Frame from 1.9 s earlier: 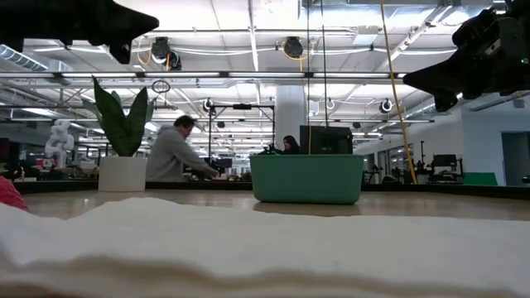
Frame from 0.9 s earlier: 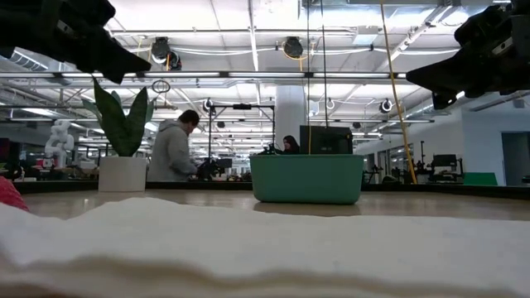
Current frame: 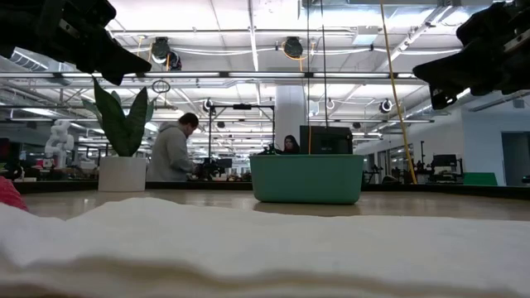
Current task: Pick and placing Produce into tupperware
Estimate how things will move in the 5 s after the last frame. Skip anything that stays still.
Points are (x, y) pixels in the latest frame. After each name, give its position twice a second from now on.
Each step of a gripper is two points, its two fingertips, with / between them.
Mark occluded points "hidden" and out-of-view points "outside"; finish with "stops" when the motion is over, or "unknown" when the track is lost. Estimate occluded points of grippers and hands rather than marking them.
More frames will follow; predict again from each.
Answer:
robot's right gripper: (412, 69)/(412, 69) (402, 46)/(402, 46) (393, 47)/(393, 47) (413, 53)/(413, 53) (485, 55)/(485, 55) outside outside outside outside outside outside

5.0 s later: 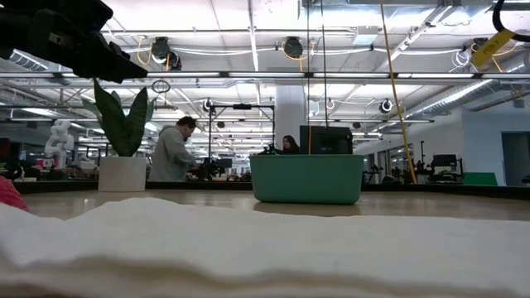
robot's left gripper: (147, 74)/(145, 73) (147, 74)/(145, 73) (149, 69)/(147, 69) (154, 52)/(153, 52) (158, 53)/(157, 52) (161, 53)/(160, 51) (171, 74)/(170, 73) (177, 68)/(177, 67) stops

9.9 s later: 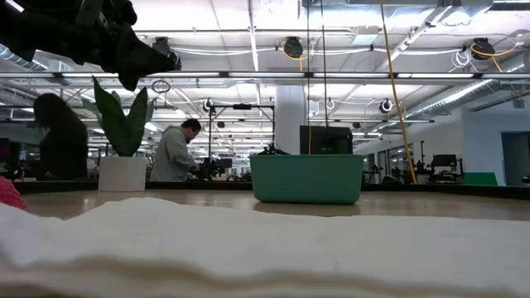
yellow lemon: hidden hidden hidden hidden (460, 67) (380, 38) (316, 17) (312, 24) (308, 33) (311, 38) (314, 43)
robot's right gripper: outside outside outside outside/(512, 77) (482, 25)/(432, 48) (361, 11)/(346, 27) (315, 8)/(313, 20) (307, 8)/(308, 18) (308, 28)/(310, 38) (308, 28)/(310, 38) (312, 39)/(314, 49)

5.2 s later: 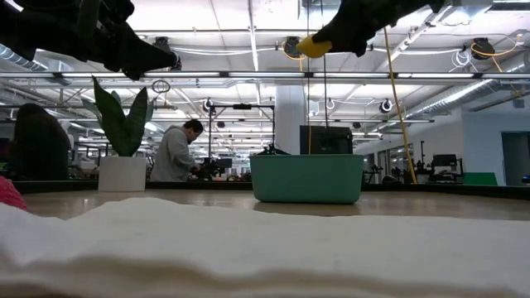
yellow lemon: (315, 45) (313, 58) (312, 70) (312, 83) (316, 91) (318, 94) (320, 109) (326, 114) (322, 121) (319, 139) (325, 152)
robot's left gripper: (177, 61)/(176, 60) (177, 62)/(176, 61) (177, 62)/(176, 61) (177, 62)/(176, 61) (176, 65)/(176, 64) (175, 69)/(175, 68) (175, 69)/(174, 68) (175, 70)/(174, 69) (175, 70)/(174, 69) (173, 75)/(173, 74) (174, 75)/(173, 74)
robot's right gripper: (315, 41)/(318, 50) (312, 57)/(314, 65) (318, 66)/(319, 73) (314, 78)/(312, 86) (320, 88)/(316, 96) (321, 86)/(316, 95) (325, 98)/(318, 107) (330, 102)/(318, 114) (328, 114)/(314, 124) (327, 131)/(312, 140) (337, 144)/(320, 152)

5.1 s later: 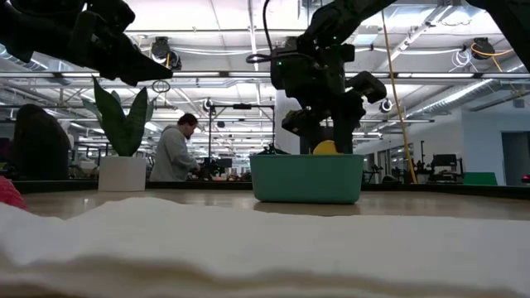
robot's right gripper: (336, 147)/(319, 155) (335, 153)/(316, 158) (337, 151)/(318, 157) (336, 164)/(317, 168) (342, 175)/(322, 178) (342, 175)/(322, 178) (346, 171)/(326, 177) (343, 171)/(324, 176) stops

